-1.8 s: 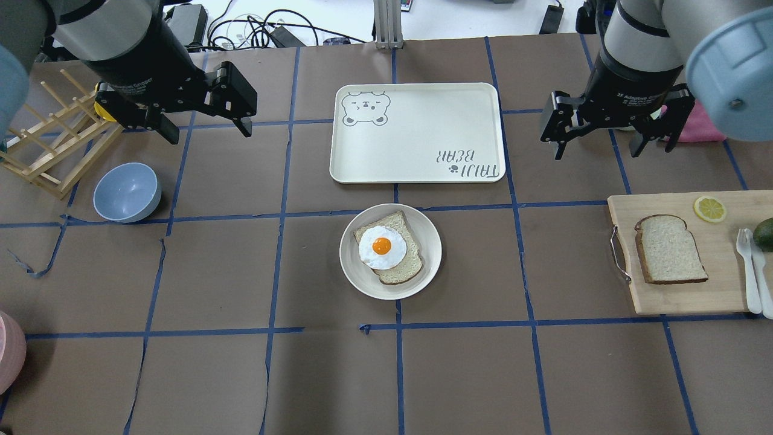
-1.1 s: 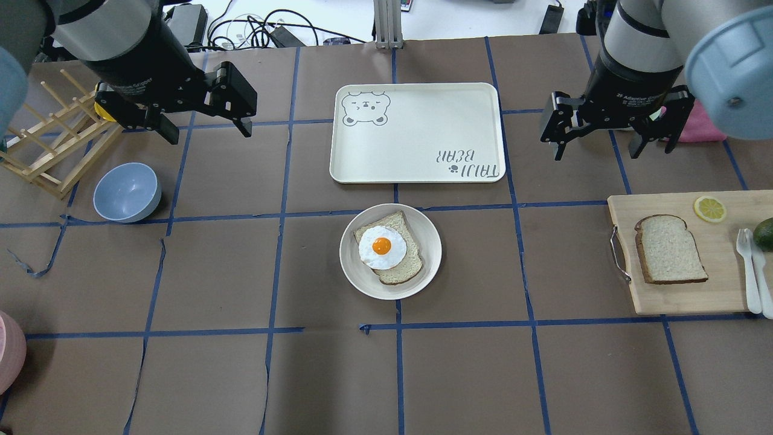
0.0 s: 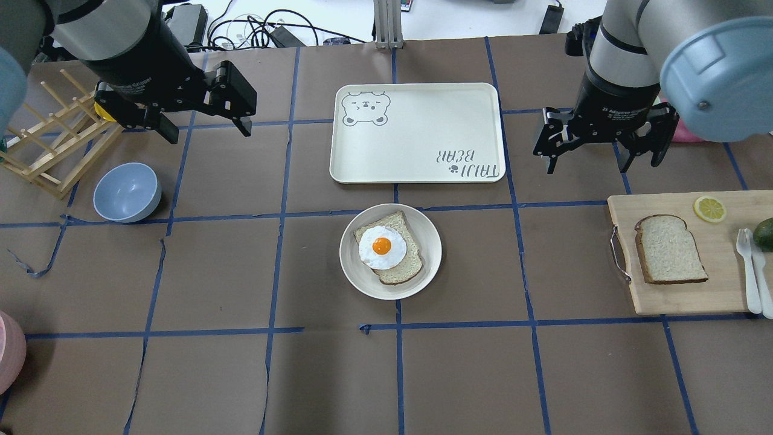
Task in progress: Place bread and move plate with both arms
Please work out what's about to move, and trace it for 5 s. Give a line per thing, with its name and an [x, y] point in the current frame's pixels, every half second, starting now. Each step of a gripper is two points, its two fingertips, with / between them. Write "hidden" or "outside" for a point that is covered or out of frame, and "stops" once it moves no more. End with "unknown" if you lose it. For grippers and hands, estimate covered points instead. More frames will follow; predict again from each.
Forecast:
robot's right gripper: [552, 168]/[619, 167] [535, 170]/[599, 172] [531, 174]/[593, 176] [544, 173]/[601, 177] [589, 184]/[630, 187] [615, 206]/[652, 206] [628, 219]/[663, 218] [630, 219]/[664, 218] [633, 221]/[656, 221] [639, 224]/[646, 224] [645, 215]/[646, 215]

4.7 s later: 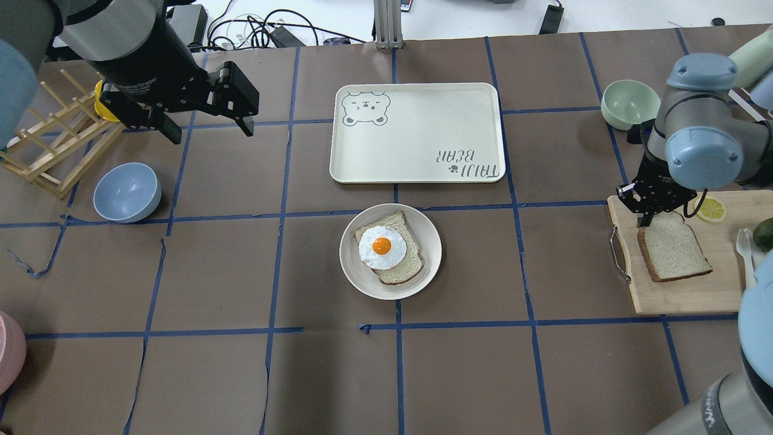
plain bread slice: [673, 247] [657, 236] [582, 227] [434, 234] [397, 246] [388, 244] [387, 242] [387, 237] stops
robot's left gripper: [182, 138]/[249, 131] [182, 138]/[248, 130] [180, 138]/[247, 130] [181, 138]/[247, 131] [182, 138]/[247, 130] [182, 138]/[247, 130] [182, 144]/[248, 137] [182, 146]/[248, 139] [180, 143]/[246, 136] [195, 157]/[257, 150] [229, 172]/[283, 166]
robot's right gripper: [644, 221]/[645, 221] [642, 211]/[643, 211] [569, 181]/[570, 181] [428, 197]/[429, 198] [383, 217]/[384, 218] [378, 215]/[379, 215] [376, 211]/[378, 212] [368, 187]/[398, 197] [420, 151]/[470, 156] [462, 145]/[516, 145] [470, 145]/[524, 144]

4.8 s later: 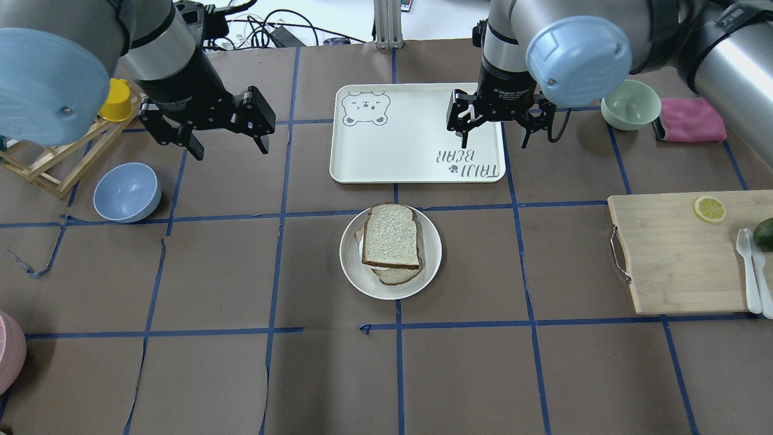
plain bread slice: [391, 237] [391, 237] [391, 237] [391, 237] [391, 237] [391, 237] [391, 237] [391, 237] [390, 236] [389, 228] [393, 211]
round white plate: [390, 251] [390, 251] [390, 251] [390, 251] [390, 251] [390, 251] [390, 251] [390, 251] [389, 251] [387, 243] [389, 224]
bread slice with fried egg: [389, 248] [389, 248] [389, 248] [389, 248] [389, 248] [389, 248] [389, 248] [389, 248] [388, 247] [386, 240] [388, 222]
robot's left gripper: [217, 163]/[274, 156] [250, 186]/[299, 177] [277, 191]/[323, 182] [282, 204]/[328, 195] [288, 211]/[333, 202] [298, 240]/[342, 233] [314, 257]/[355, 248] [319, 260]/[357, 253] [332, 260]/[347, 257] [339, 254]/[341, 254] [340, 231]/[342, 230]
robot's right gripper: [469, 144]/[523, 143] [472, 146]/[526, 142] [474, 142]/[527, 136] [484, 142]/[541, 135] [499, 151]/[557, 141] [513, 162]/[570, 153] [517, 160]/[576, 151] stops

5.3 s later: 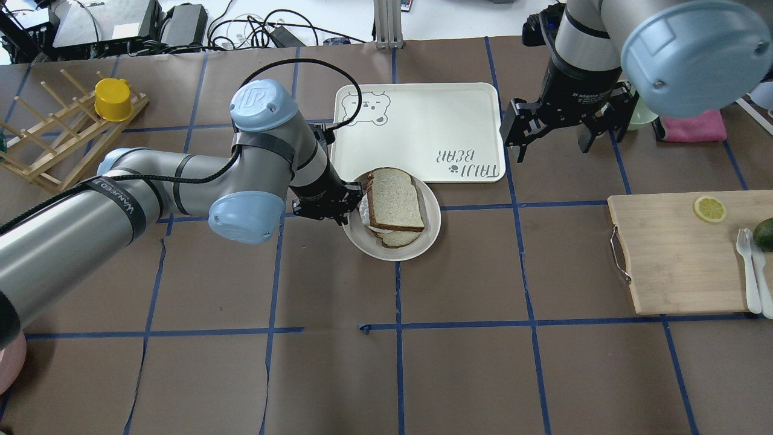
plain bread slice: [395, 199] [395, 176] [401, 135] [408, 114] [412, 115] [420, 120] stops
round white plate: [391, 214] [393, 190] [398, 148] [403, 126] [407, 126] [413, 131] stops
bread slice with fried egg: [390, 211] [392, 189] [397, 147] [403, 124] [406, 124] [412, 129] stops
robot's left gripper: [342, 221]/[344, 221] [343, 202]/[344, 201] [348, 156]/[350, 155] [359, 133]/[361, 132] [365, 137]/[366, 136] [365, 140]/[374, 136] [330, 133]/[371, 120] [273, 146]/[330, 137] [230, 141]/[295, 135] [217, 115]/[281, 108] [203, 112]/[266, 104]
robot's right gripper: [520, 157]/[580, 148] [520, 158]/[580, 149] [520, 156]/[580, 147] [519, 154]/[579, 145] [520, 157]/[580, 148] [517, 157]/[577, 149] [519, 157]/[579, 148] [517, 152]/[576, 143] [517, 134]/[577, 126] stops

